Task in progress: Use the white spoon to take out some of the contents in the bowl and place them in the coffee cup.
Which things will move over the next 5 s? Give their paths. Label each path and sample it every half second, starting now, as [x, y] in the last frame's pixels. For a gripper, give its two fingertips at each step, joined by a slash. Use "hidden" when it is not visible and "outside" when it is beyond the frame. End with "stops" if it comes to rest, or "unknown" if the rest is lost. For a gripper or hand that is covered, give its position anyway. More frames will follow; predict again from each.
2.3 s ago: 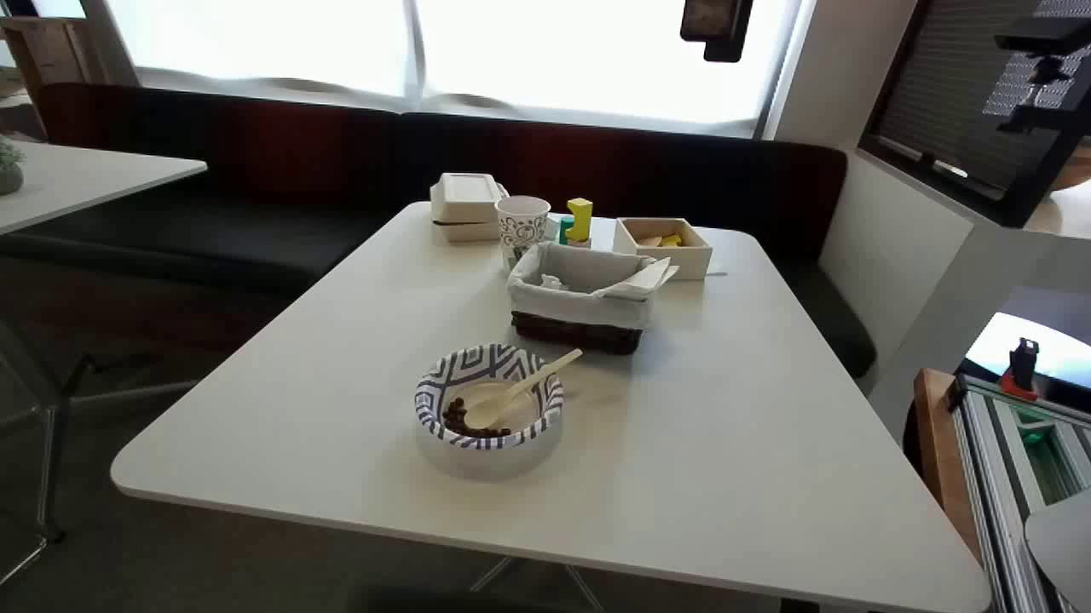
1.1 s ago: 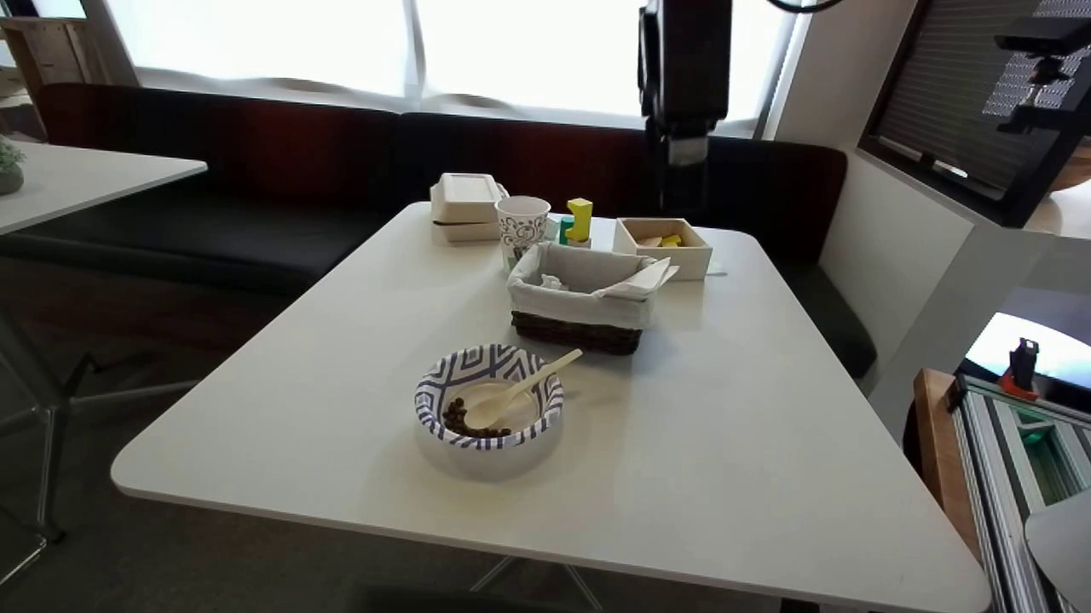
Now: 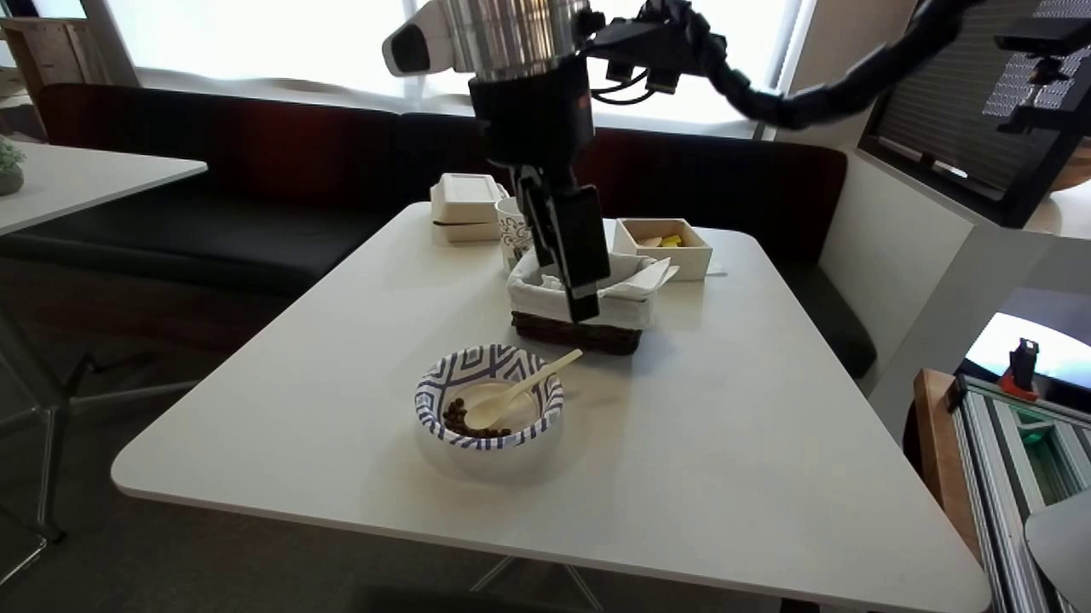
pile of coffee beans: [469, 424] [469, 424] [469, 424] [469, 424] [467, 424] [475, 430] [482, 434] stops
gripper: [550, 263]/[584, 313] [527, 314]/[579, 353] [509, 331]/[563, 367] [475, 341]/[531, 380] [473, 353]/[526, 391] [469, 371]/[515, 402] [470, 361]/[516, 392] [489, 364]/[536, 388] [503, 375]/[535, 389] [506, 385]/[538, 398] [512, 391]/[523, 396]

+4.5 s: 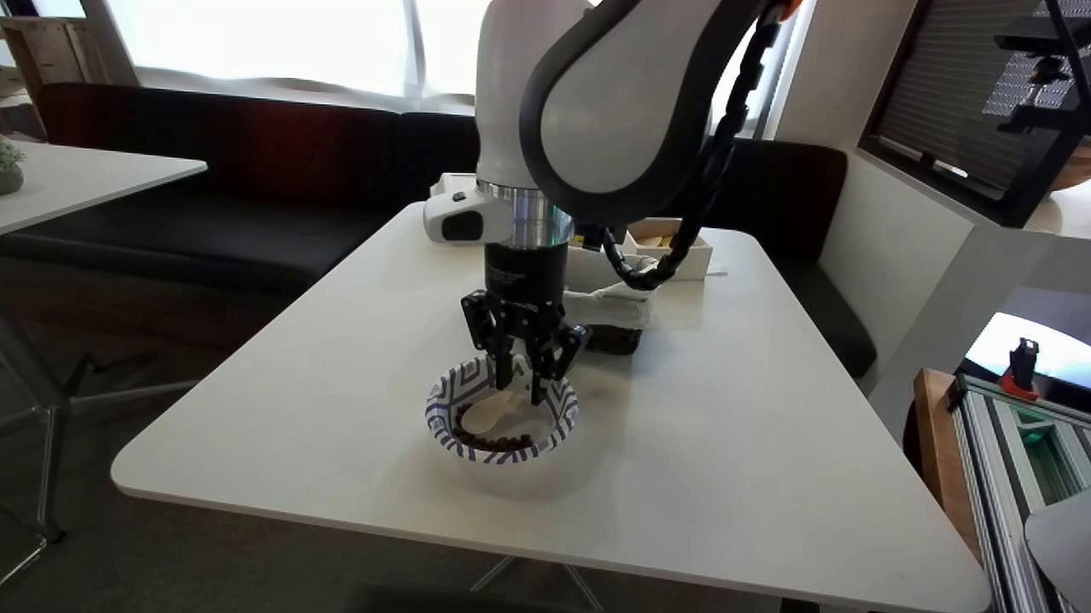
blue patterned paper bowl: [501, 419] [501, 419] [501, 419] [501, 419] [499, 417] [497, 416] [494, 417] [490, 419] [487, 422] [465, 425] [441, 425]
white plastic spoon: [506, 398] [508, 386] [509, 374] [510, 366] [511, 375] [513, 384] [509, 390] [501, 394] [493, 397] [472, 402] [451, 403]
pile of coffee beans: [488, 438] [488, 437] [489, 436] [489, 436] [486, 434] [484, 433] [481, 434] [479, 435] [476, 437] [455, 440] [430, 441]
single coffee bean: [465, 409] [465, 409] [465, 409] [465, 408] [465, 407] [464, 406] [462, 406] [458, 408] [454, 410] [434, 413] [411, 413]
gripper: [505, 385]/[538, 399] [512, 391]/[523, 396] [511, 381]/[521, 385] [514, 359]/[523, 364] [522, 374]/[531, 380] [518, 379]/[527, 385] [511, 377]/[520, 383] [505, 380]/[514, 386] [499, 384]/[508, 391] [478, 398]/[487, 405] [458, 400]/[467, 407]

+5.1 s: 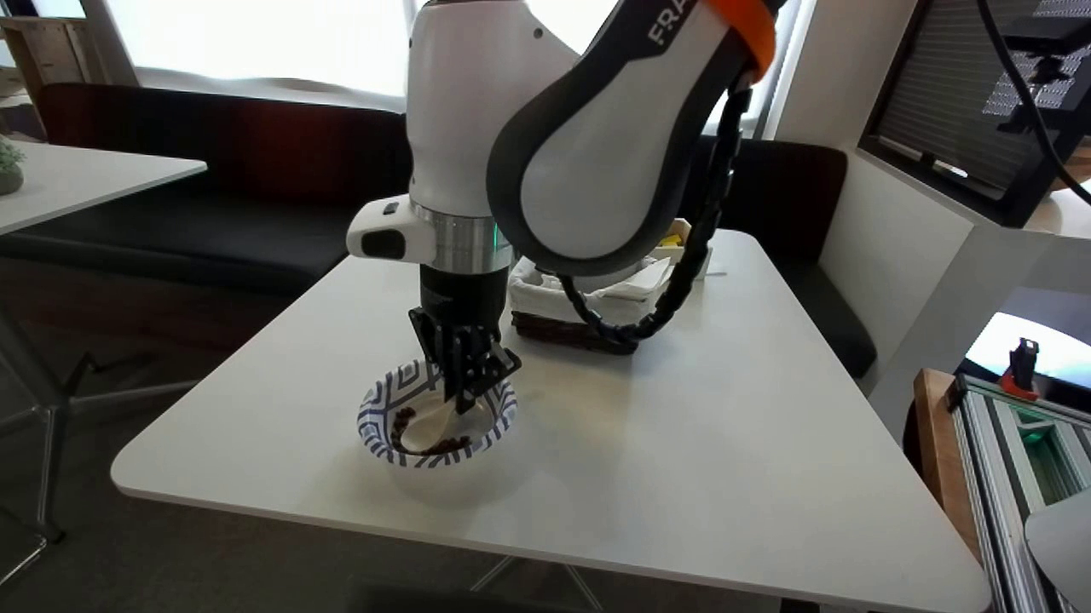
blue patterned paper bowl: [436, 424] [430, 423] [430, 420] [431, 419] [431, 419] [429, 419] [426, 419] [414, 419] [412, 419] [408, 419] [396, 423]
white plastic spoon: [447, 402] [442, 403] [441, 391] [455, 378] [475, 376] [468, 387] [460, 396] [446, 391] [440, 390] [432, 392] [418, 398]
pile of coffee beans: [425, 439] [416, 437] [417, 437] [420, 436] [417, 434] [415, 434] [411, 434] [399, 434] [398, 434] [393, 434] [379, 438]
single coffee bean: [407, 412] [400, 412] [400, 409] [403, 407] [403, 407] [401, 408] [397, 408] [387, 407] [385, 407] [382, 407] [370, 411]
gripper: [455, 400]/[464, 407] [445, 403]/[453, 410] [447, 393]/[455, 399] [462, 370]/[470, 376] [483, 370]/[491, 377] [468, 375]/[475, 381] [466, 384]/[472, 391] [452, 383]/[458, 389] [443, 382]/[450, 389] [438, 386]/[445, 392] [426, 387]/[432, 394]

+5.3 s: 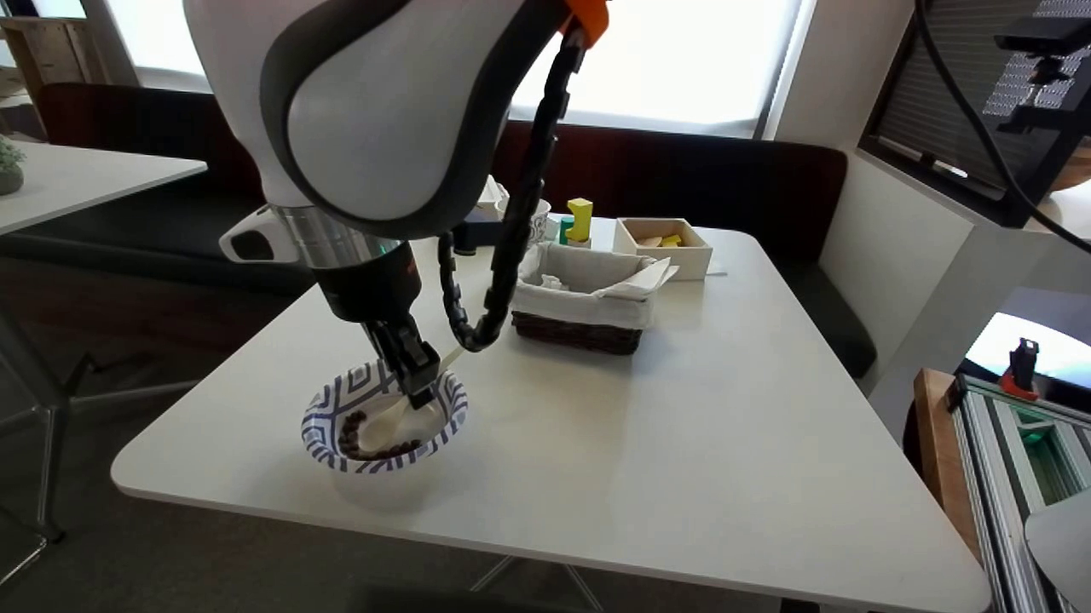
blue patterned paper bowl: [385, 427] [378, 431] [377, 430] [359, 421] [345, 407] [356, 395] [366, 383] [469, 394] [569, 399] [602, 403] [603, 402]
white plastic spoon: [407, 402] [398, 410] [393, 412] [375, 405] [364, 394] [374, 384] [384, 373] [486, 383] [581, 388] [617, 384] [632, 366]
pile of coffee beans: [368, 443] [363, 446] [362, 445] [340, 433] [323, 416] [334, 401] [344, 387] [449, 399] [547, 411] [580, 412] [580, 412]
single coffee bean: [360, 415] [355, 419] [353, 417] [342, 404] [335, 389] [347, 377] [358, 366] [453, 377] [545, 382] [578, 385] [578, 385]
gripper: [416, 392]/[422, 399] [406, 399]/[412, 406] [404, 402]/[410, 409] [385, 396]/[389, 403] [367, 383]/[371, 391] [363, 375]/[366, 383] [393, 369]/[396, 377] [496, 381]/[500, 388] [587, 384]/[592, 391] [622, 382]/[627, 388] [640, 364]/[645, 369]

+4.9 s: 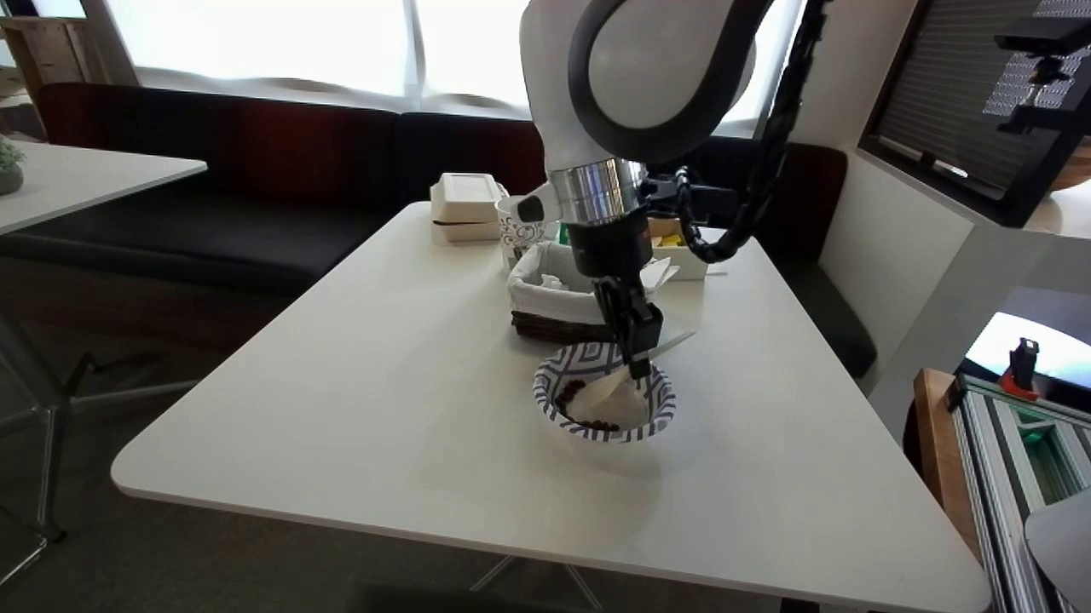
blue patterned paper bowl: [603, 402] [603, 402] [603, 402] [603, 402] [603, 402] [603, 402] [594, 399] [590, 396] [561, 390] [529, 385] [515, 384]
white plastic spoon: [631, 370] [635, 358] [646, 363] [644, 361] [639, 361] [633, 363] [621, 363] [610, 363] [582, 362] [553, 361] [538, 362]
pile of coffee beans: [580, 412] [580, 412] [580, 412] [580, 412] [580, 412] [580, 412] [572, 409] [570, 407] [541, 403] [511, 398] [499, 397]
single coffee bean: [578, 385] [578, 385] [578, 385] [578, 385] [578, 385] [578, 385] [569, 382] [561, 380] [533, 376] [504, 373] [490, 375]
gripper: [635, 368]/[640, 373] [638, 355]/[642, 361] [651, 364]/[655, 369] [649, 359]/[652, 365] [644, 358]/[646, 364] [637, 358]/[639, 365] [626, 358]/[628, 364] [614, 357]/[615, 364] [594, 358]/[596, 364] [551, 360]/[553, 367] [534, 361]/[536, 368]

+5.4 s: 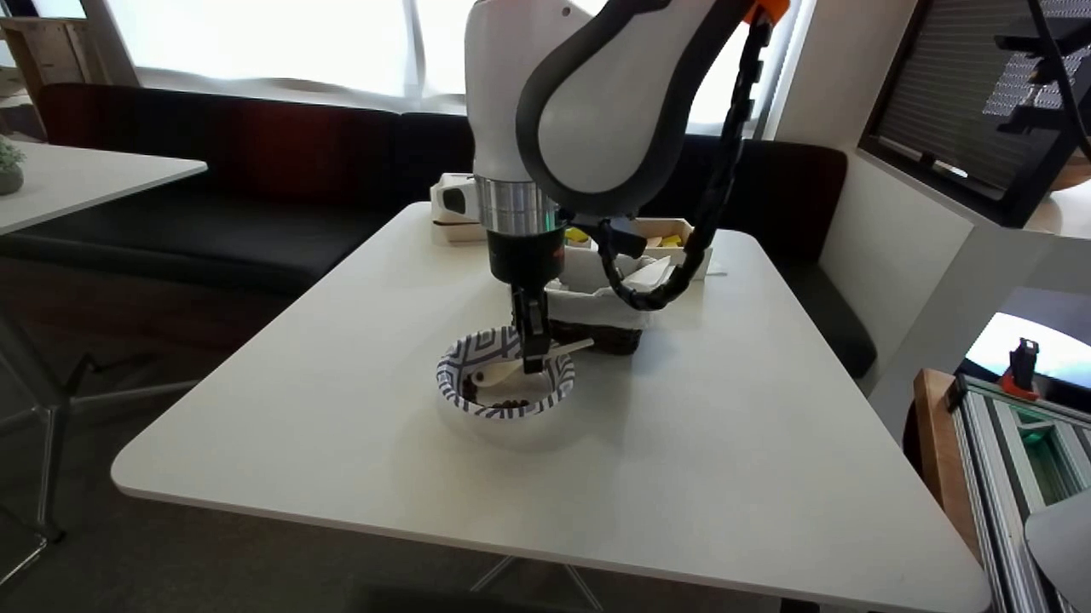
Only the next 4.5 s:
white plastic spoon: [527, 363] [542, 303] [540, 272] [545, 210] [548, 172] [548, 173] [552, 174] [555, 176] [553, 180] [551, 187]
single coffee bean: [479, 376] [489, 311] [489, 278] [504, 212] [515, 172] [519, 172] [525, 174] [528, 175] hidden hidden
gripper: [531, 362]/[533, 369] [540, 299]/[540, 305] [539, 275]/[539, 282] [537, 226]/[536, 231] [559, 163]/[556, 167] [555, 172]/[551, 177] [559, 173]/[555, 179] [561, 170]/[558, 177] [558, 170]/[555, 178] [561, 159]/[558, 168]

